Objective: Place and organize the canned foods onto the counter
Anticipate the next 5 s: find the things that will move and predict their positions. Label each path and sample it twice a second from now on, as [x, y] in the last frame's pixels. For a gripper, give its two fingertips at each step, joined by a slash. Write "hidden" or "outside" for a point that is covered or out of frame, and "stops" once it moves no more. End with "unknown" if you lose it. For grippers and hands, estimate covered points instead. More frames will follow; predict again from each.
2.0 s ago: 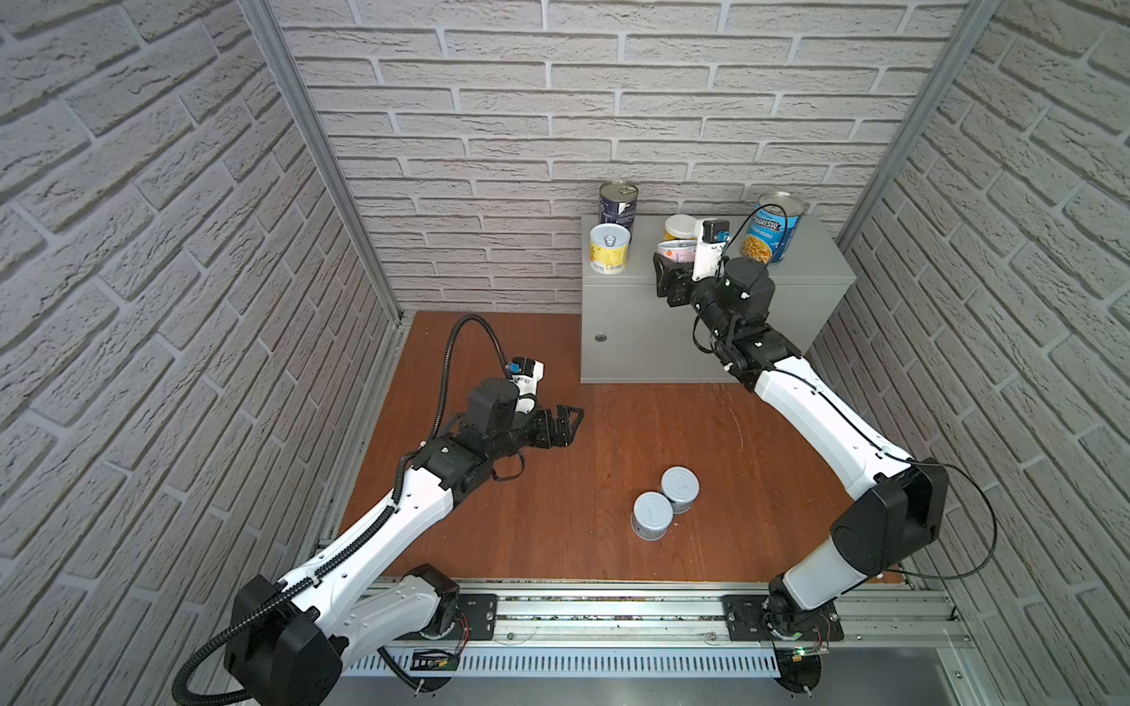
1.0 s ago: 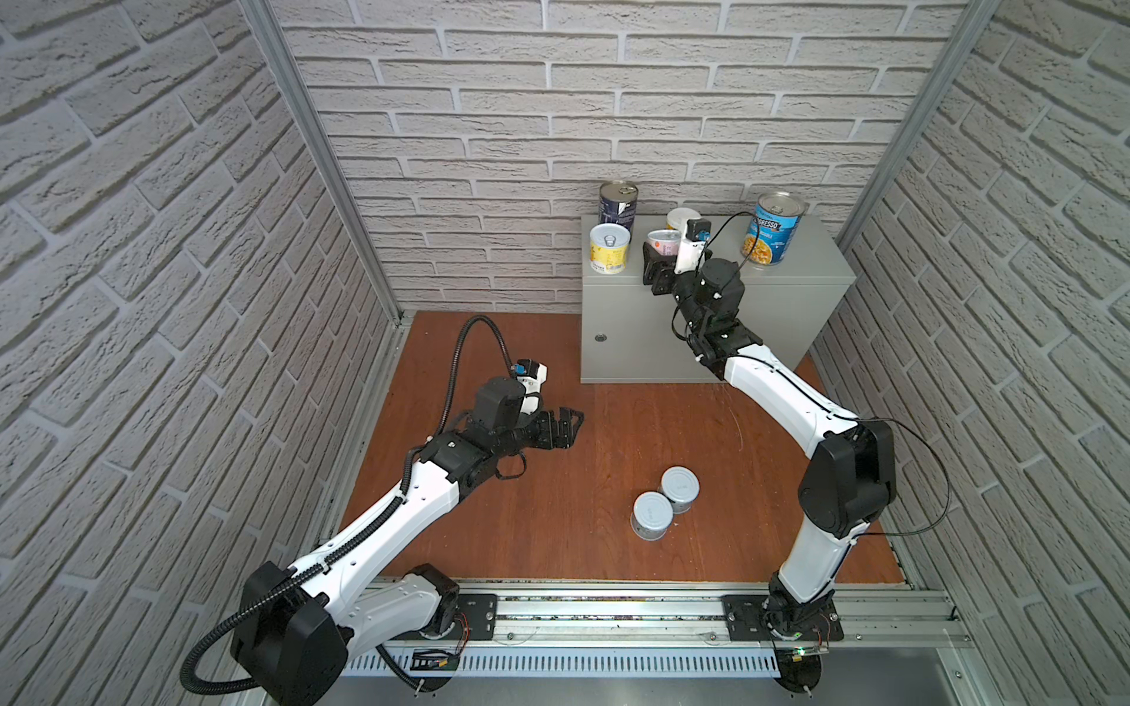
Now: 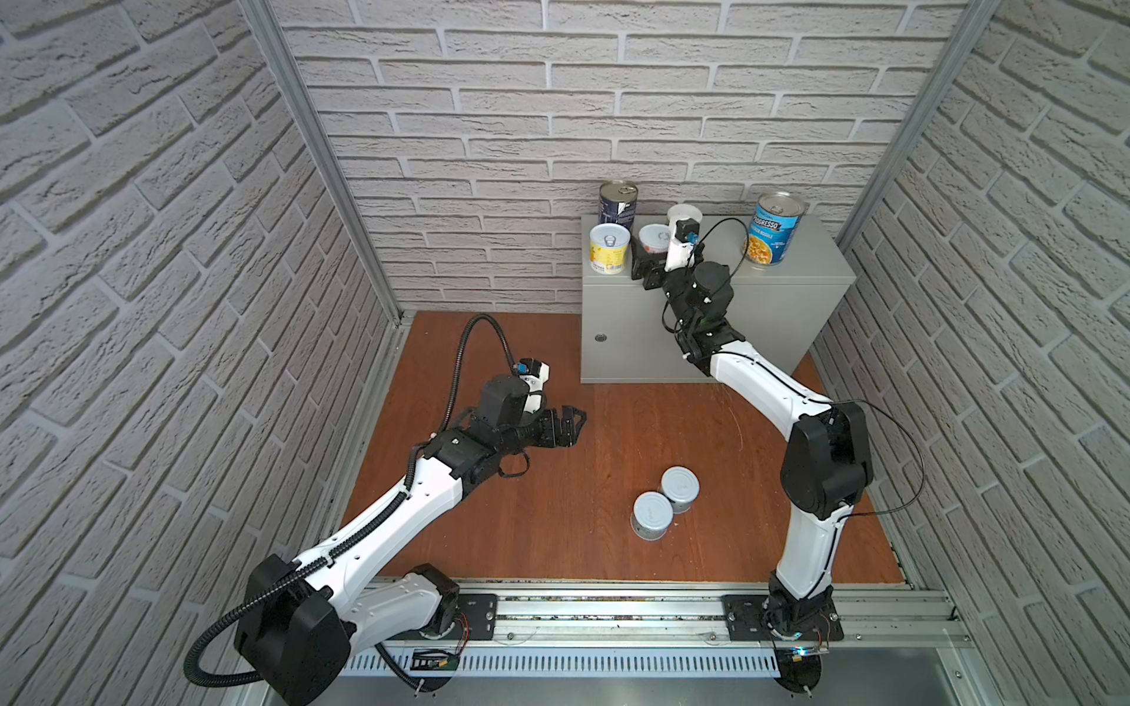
robot's left gripper: [546, 414]/[586, 417] [552, 417]/[591, 421] [555, 418]/[594, 423] [553, 416]/[592, 422] [559, 419]/[601, 431] [591, 442]/[630, 471] [623, 482]/[653, 519] [639, 505]/[666, 543] [642, 502]/[670, 539] [642, 500]/[670, 537] [637, 495]/[666, 530]
robot's right gripper: [636, 237]/[676, 230] [636, 245]/[679, 236] [643, 265]/[687, 256] [663, 283]/[708, 276] [703, 349]/[753, 344] [731, 438]/[778, 438] [731, 459]/[777, 463] [739, 461]/[784, 466] stops

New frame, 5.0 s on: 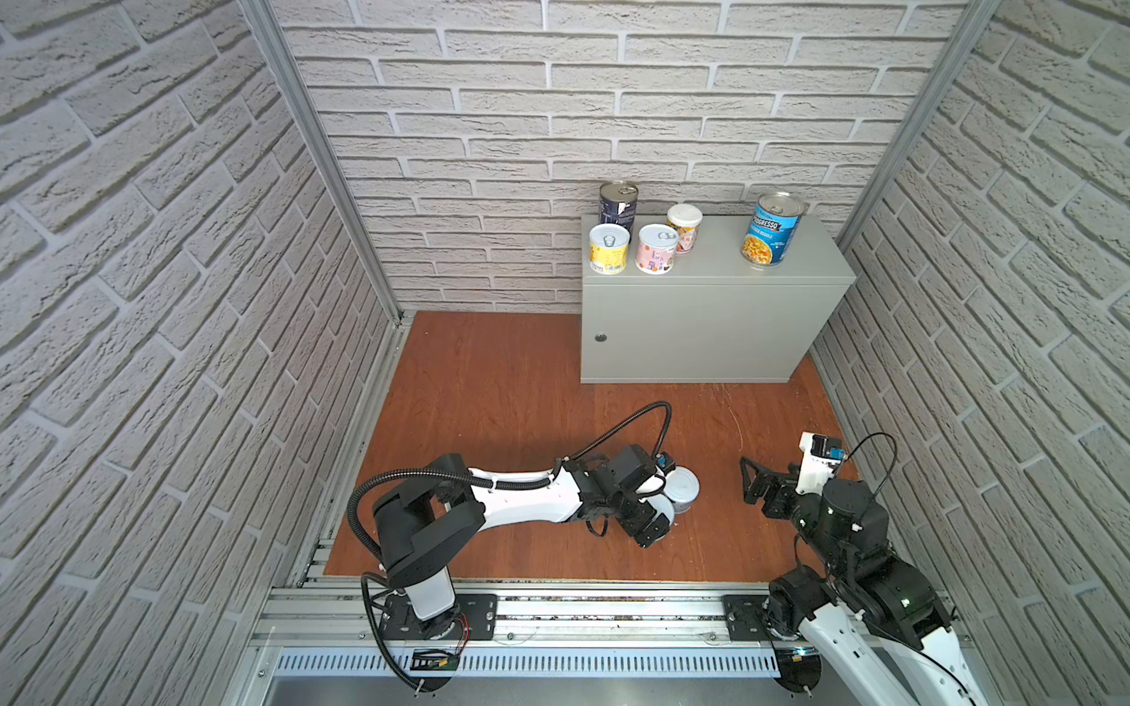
light blue can: [655, 515] [652, 510] [646, 503] [640, 494] [626, 474] [612, 461] [599, 449] [586, 434] [592, 430] [597, 429] [605, 430]
robot's left gripper: [637, 495]/[666, 530] [640, 486]/[670, 518] [635, 484]/[661, 512] [632, 476]/[655, 501] [618, 459]/[643, 479] [608, 448]/[634, 462] [585, 439]/[612, 445] [572, 426]/[600, 429] [576, 418]/[602, 419] [583, 419]/[608, 417] [594, 421]/[618, 420]
robot's right gripper: [743, 459]/[788, 465] [744, 459]/[789, 465] [744, 458]/[790, 465] [744, 458]/[790, 465] [738, 459]/[784, 466] [715, 460]/[758, 462] [684, 452]/[722, 448] [642, 463]/[677, 445] [618, 466]/[651, 437] [610, 471]/[642, 435] [602, 459]/[636, 425]

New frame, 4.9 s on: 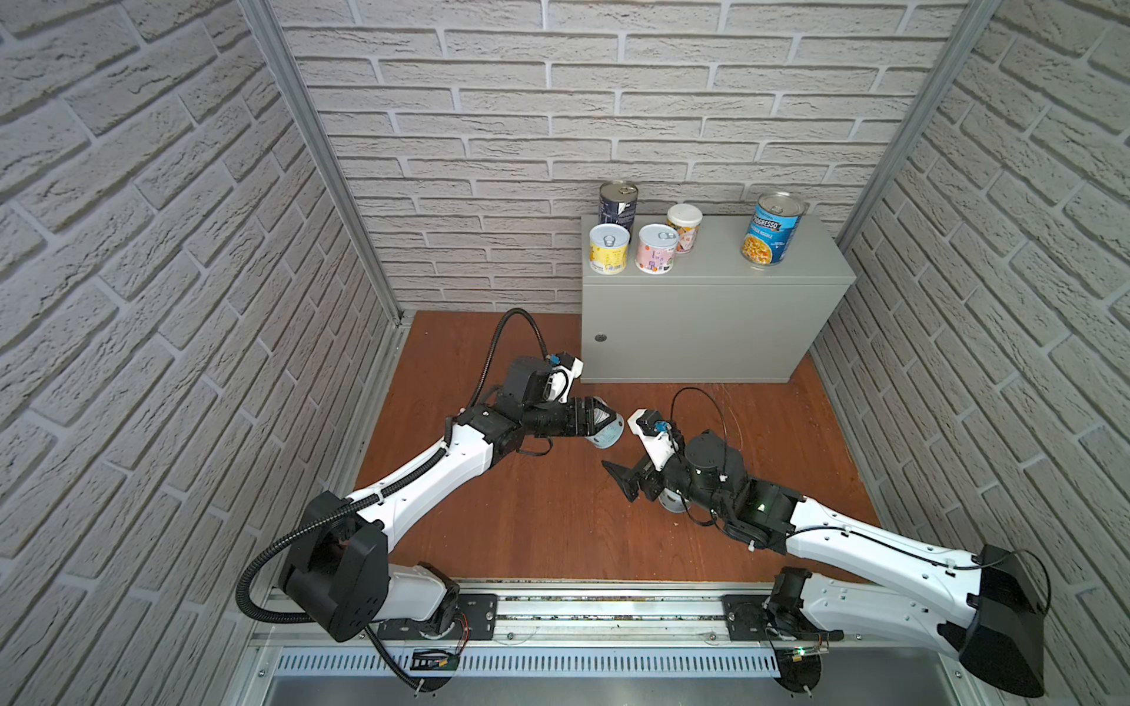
robot's right gripper: [603, 463]/[636, 428] [596, 452]/[632, 419] [593, 447]/[629, 415] [590, 443]/[626, 412] [592, 443]/[623, 415] [593, 445]/[621, 418] [595, 448]/[622, 422] [602, 444]/[631, 422] [602, 441]/[632, 421] stops

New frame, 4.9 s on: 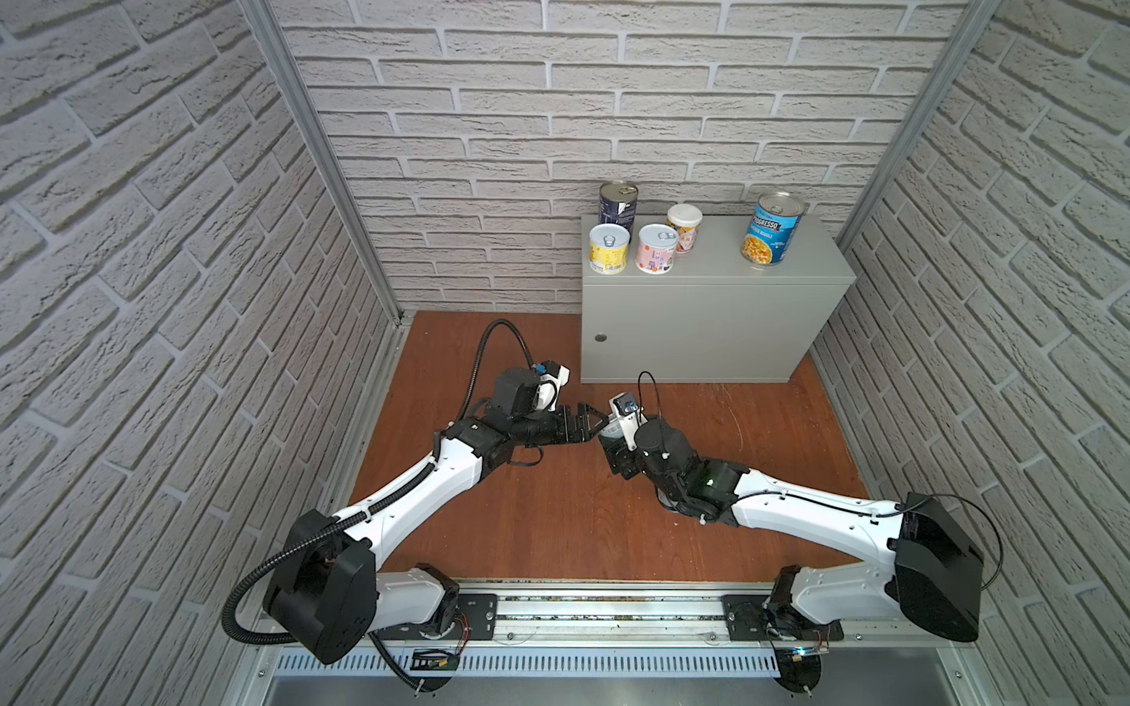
light blue can: [618, 439] [622, 432] [633, 414] [679, 370] [720, 322] [732, 278] [736, 249] [724, 248] [713, 251] [714, 246] [716, 242]
robot's left gripper: [575, 425]/[607, 421] [557, 420]/[590, 416] [545, 425]/[578, 418] [541, 429]/[575, 422] [540, 436]/[572, 428] stops
robot's right gripper: [601, 437]/[632, 419] [600, 431]/[631, 415] [616, 417]/[649, 404] [662, 373]/[701, 362] [702, 325]/[744, 321] [709, 271]/[751, 269] [720, 241]/[759, 243] [705, 244]/[743, 245] [697, 246]/[735, 246] [699, 243]/[736, 244] [706, 231]/[742, 235]

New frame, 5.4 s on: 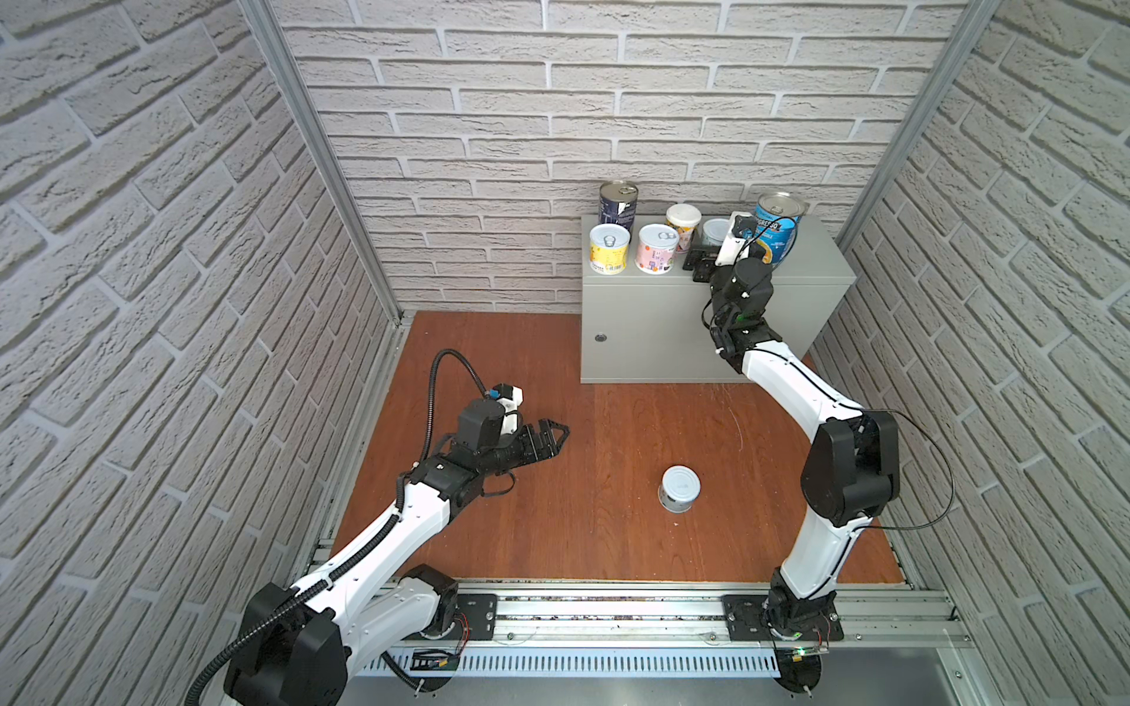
pale grey can: [678, 489] [678, 489] [678, 489] [678, 489] [678, 489] [679, 490] [680, 491] [680, 489] [681, 480] [670, 463] [645, 447]
robot's left gripper: [534, 441]/[568, 431] [537, 439]/[569, 429] [546, 434]/[580, 431] [580, 432]/[616, 445] [622, 447]/[655, 475] [649, 458]/[677, 487] [669, 471]/[693, 500] [669, 473]/[692, 502] [674, 466]/[696, 492] [662, 448]/[687, 464] [638, 441]/[664, 452]
robot's right gripper: [698, 230]/[744, 234] [697, 252]/[743, 253] [705, 282]/[750, 285] [714, 336]/[759, 338] [729, 416]/[775, 421] [752, 447]/[800, 457] [754, 446]/[802, 458] [756, 447]/[805, 459] [756, 448]/[804, 460] [746, 451]/[793, 461] [724, 453]/[766, 455]

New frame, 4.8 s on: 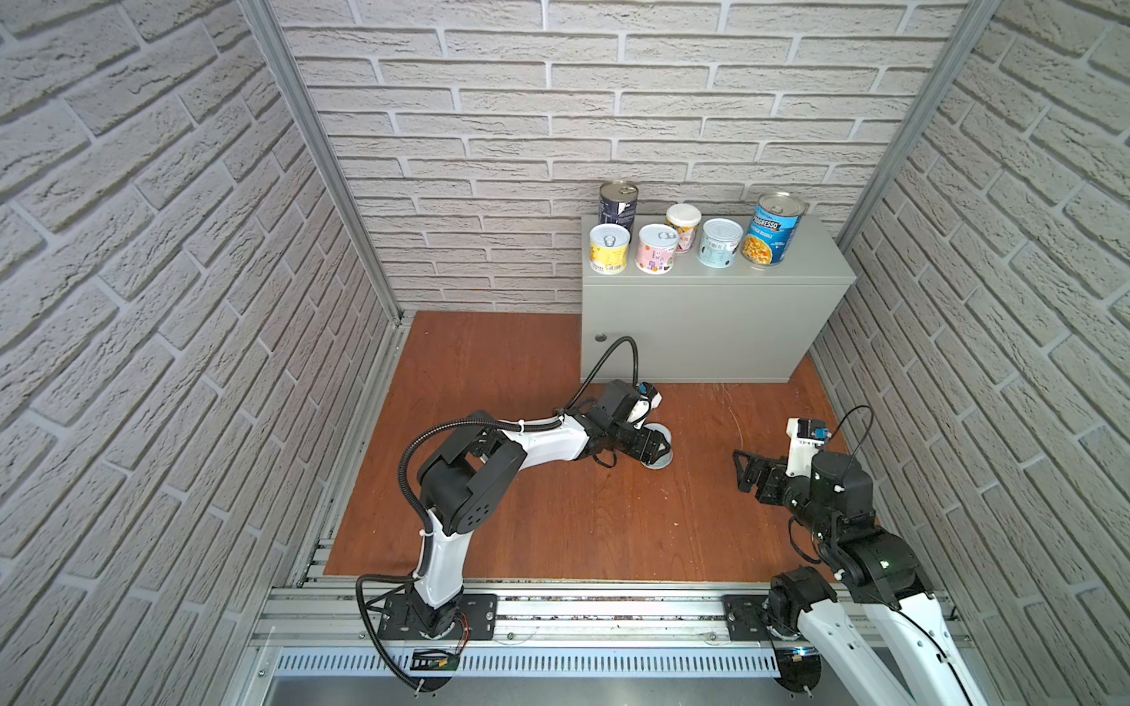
pale grey can: [653, 447] [634, 447] [626, 440] [619, 433] [614, 428] [621, 429] [625, 431] [625, 431] [625, 429] [629, 429] [640, 427]
robot's left gripper: [644, 439]/[670, 451] [623, 437]/[650, 447] [600, 423]/[628, 429] [592, 420]/[620, 423] [600, 423]/[627, 424] [610, 431]/[635, 432] [611, 431]/[635, 432] [616, 431]/[639, 431] [618, 430]/[641, 428] [616, 429]/[644, 427] [603, 426]/[632, 422]
robot's right gripper: [735, 453]/[779, 460] [714, 454]/[754, 452] [681, 460]/[719, 447] [635, 461]/[670, 433] [615, 460]/[646, 427] [609, 449]/[640, 414] [607, 450]/[637, 416] [606, 447]/[635, 415] [608, 441]/[632, 416] [613, 441]/[638, 419] [621, 433]/[649, 413]

